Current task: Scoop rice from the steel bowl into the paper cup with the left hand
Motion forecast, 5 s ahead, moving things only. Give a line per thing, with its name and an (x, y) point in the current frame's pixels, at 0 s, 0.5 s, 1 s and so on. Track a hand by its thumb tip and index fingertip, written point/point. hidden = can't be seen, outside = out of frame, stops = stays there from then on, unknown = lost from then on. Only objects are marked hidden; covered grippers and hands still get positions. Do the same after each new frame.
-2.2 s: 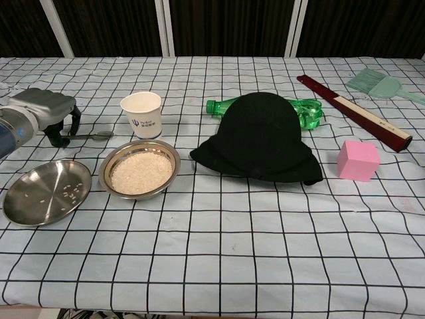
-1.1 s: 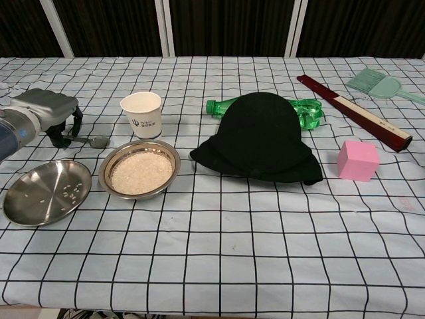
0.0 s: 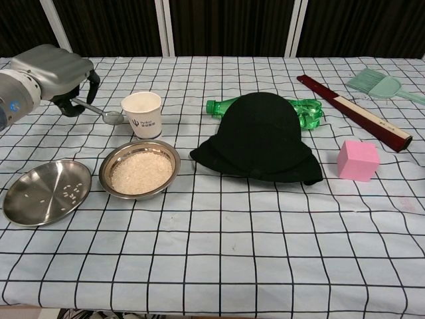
metal spoon: (95, 110) (118, 98) (130, 124) (128, 132) (129, 140) (132, 149) (136, 157) (135, 159) (128, 161) stops
left robot hand: (80, 108)/(88, 102) (101, 90)/(112, 85) (120, 101)/(129, 97) (122, 111)/(132, 107) (123, 120)/(134, 117) (127, 132)/(138, 128) (131, 141)/(142, 137) (128, 143)/(139, 139) (119, 145)/(130, 140) (114, 147)/(125, 142) (115, 146)/(126, 141)

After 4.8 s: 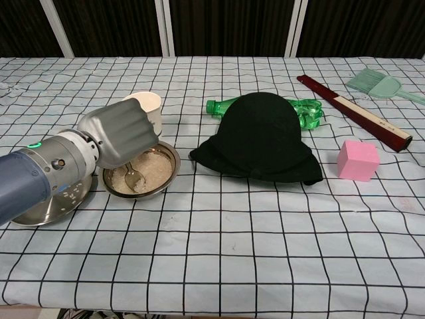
metal spoon: (127, 164) (128, 159) (123, 146) (110, 122) (108, 87) (112, 81) (124, 83) (129, 85) (132, 84) (138, 82) (146, 85)
left robot hand: (116, 148)/(127, 142) (113, 144)/(124, 138) (104, 138)/(116, 131) (93, 117)/(104, 110) (91, 82)/(102, 76) (95, 75)/(105, 69) (106, 78)/(116, 72) (114, 77)/(123, 72) (119, 72)/(129, 68) (130, 68)/(139, 64) (142, 72)/(152, 69)

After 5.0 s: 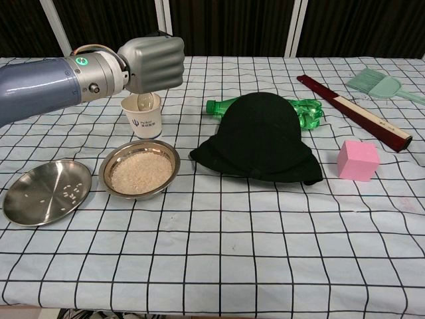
metal spoon: (146, 85) (149, 83) (145, 81) (141, 71) (112, 61) (52, 88) (28, 142) (37, 173) (40, 177) (52, 175) (52, 175)
left robot hand: (142, 72)/(152, 69) (146, 69)/(156, 66) (142, 66)/(152, 63) (135, 54)/(145, 51) (96, 47)/(108, 42) (35, 81)/(49, 75) (13, 137)/(26, 130) (21, 167)/(33, 161) (28, 173)/(39, 167) (24, 176)/(41, 162) (16, 164)/(37, 144)

